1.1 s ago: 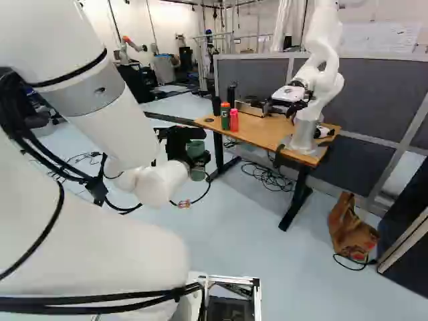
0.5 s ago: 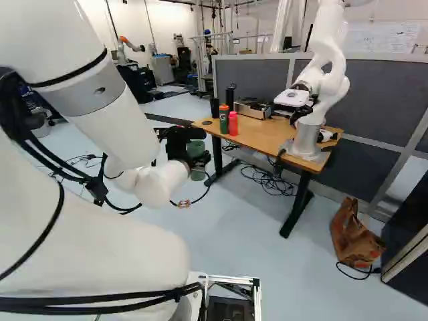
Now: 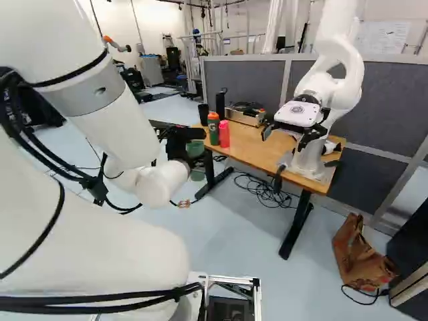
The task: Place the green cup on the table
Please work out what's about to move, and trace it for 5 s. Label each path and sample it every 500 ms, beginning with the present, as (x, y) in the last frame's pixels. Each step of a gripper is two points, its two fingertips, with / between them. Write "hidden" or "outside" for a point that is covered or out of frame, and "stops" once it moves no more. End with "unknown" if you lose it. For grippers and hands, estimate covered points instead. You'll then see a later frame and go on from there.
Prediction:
green cup: (197, 160) (198, 160) (205, 157) (214, 151) (224, 145) (232, 140) (237, 138) (239, 142) stops
left gripper: (208, 156)/(189, 152) (209, 156)/(190, 151) (216, 153)/(197, 148) (225, 148)/(207, 144) (234, 142)/(217, 138) (242, 138)/(226, 134) (247, 137)/(230, 133) (248, 141)/(232, 137) (253, 145)/(228, 137) (254, 146)/(225, 137) (253, 147)/(223, 138)
right gripper: (263, 140)/(299, 150) (253, 157)/(296, 172) (251, 162)/(296, 177) stops

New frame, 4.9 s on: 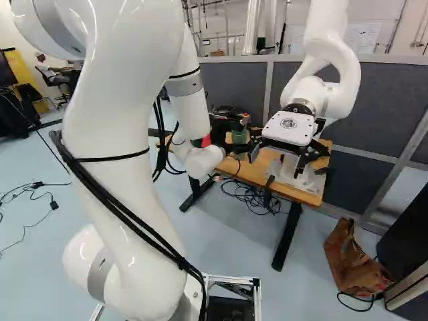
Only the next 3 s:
left gripper: (253, 146)/(224, 137) (249, 150)/(218, 140) (249, 152)/(217, 140) (244, 152)/(212, 141) (237, 152)/(204, 141) (227, 154)/(193, 142) (221, 156)/(186, 144)

